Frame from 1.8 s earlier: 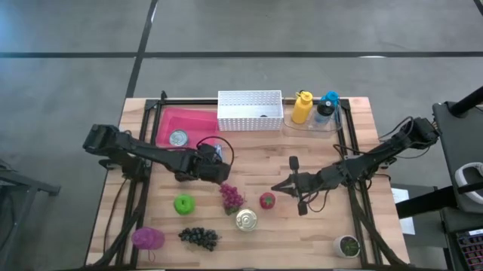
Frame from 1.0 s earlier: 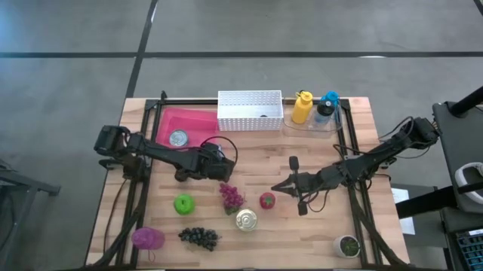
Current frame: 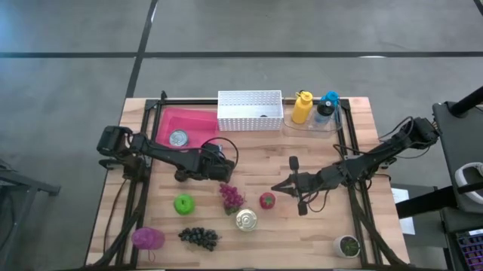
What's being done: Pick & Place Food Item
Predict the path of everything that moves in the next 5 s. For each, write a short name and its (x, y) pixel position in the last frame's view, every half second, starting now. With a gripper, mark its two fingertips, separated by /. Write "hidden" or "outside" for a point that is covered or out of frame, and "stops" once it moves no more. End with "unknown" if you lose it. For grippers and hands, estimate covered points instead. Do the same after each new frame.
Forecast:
blue and silver can: (214, 154) (214, 153) (214, 153) (215, 150) (203, 138) (192, 131) (194, 133) (198, 139) stops
robot's left gripper: (213, 154)/(220, 156) (213, 154)/(220, 156) (214, 154)/(220, 157) (215, 151)/(221, 155) (201, 139)/(207, 143) (191, 131)/(198, 134) (193, 134)/(200, 137) (192, 134)/(201, 139) (191, 134)/(205, 141) (193, 134)/(207, 141) (198, 142)/(208, 150)

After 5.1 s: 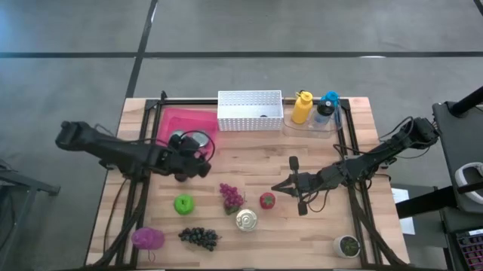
robot's left gripper: (199, 145)/(208, 153) (202, 153)/(205, 158) (204, 161)/(205, 163) (206, 171)/(206, 173) stops
robot's right gripper: (271, 189)/(271, 189) (271, 189)/(271, 189) (271, 189)/(271, 189) (271, 189)/(271, 189) (272, 190)/(272, 190) (270, 201)/(270, 201) (266, 202)/(266, 202) stops

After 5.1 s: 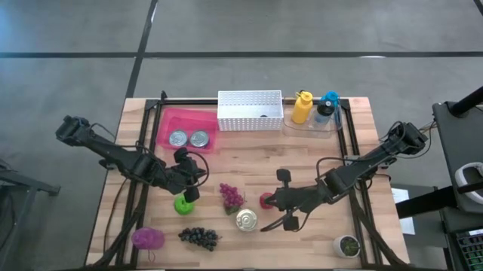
robot's right gripper: (264, 203)/(264, 202) (265, 208)/(263, 198) (265, 212)/(263, 194) (265, 212)/(263, 193) (264, 211)/(262, 193) (263, 216)/(262, 199) (264, 210)/(264, 195) (267, 207)/(267, 193) stops

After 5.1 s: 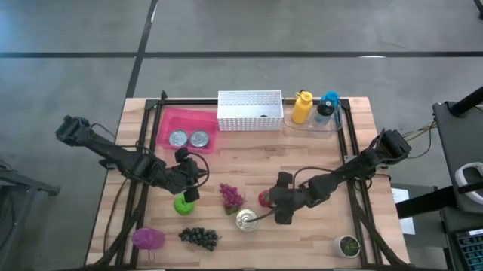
red tomato: (266, 199) (266, 198) (261, 196) (253, 194) stops
robot's right gripper: (268, 206)/(270, 191) (268, 206)/(269, 191) (268, 205)/(270, 191) (266, 205)/(267, 191) (264, 206)/(265, 192) (264, 205)/(265, 192) (264, 205)/(265, 192) (264, 206)/(265, 192) (260, 204)/(262, 186) (257, 206)/(256, 187) (256, 203)/(253, 184)

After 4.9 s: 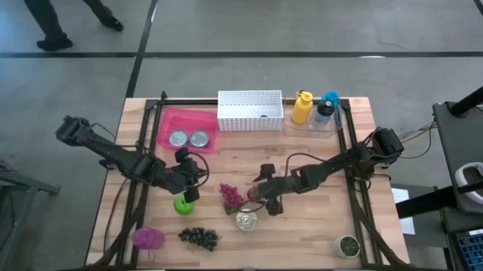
red tomato: (255, 194) (255, 195) (255, 196) (254, 196) (253, 196) (249, 191) (246, 178) (245, 143) (248, 116) (253, 103) (253, 103)
robot's right gripper: (256, 202)/(253, 183) (256, 204)/(251, 186) (255, 206)/(250, 188) (253, 203)/(251, 191) (250, 202)/(249, 190) (246, 201)/(246, 188) (242, 184)/(243, 171) (238, 150)/(242, 137) (247, 109)/(256, 101) (247, 103)/(256, 97) (245, 107)/(254, 101)

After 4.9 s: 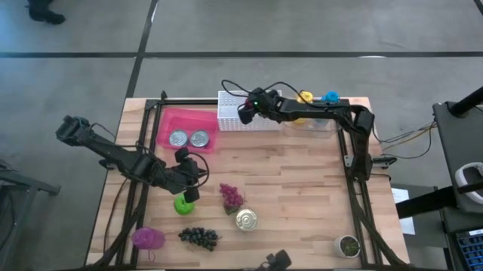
red tomato: (253, 103) (251, 104) (246, 107) (240, 110) (236, 111) (253, 107) (263, 107) stops
robot's right gripper: (246, 106)/(255, 100) (244, 107)/(253, 102) (244, 108)/(254, 102) (243, 109)/(254, 102) (245, 109)/(257, 100) (237, 130)/(247, 115) (241, 174)/(244, 154) (252, 200)/(254, 181) (253, 216)/(251, 198) (249, 221)/(246, 205) (249, 217)/(247, 206)

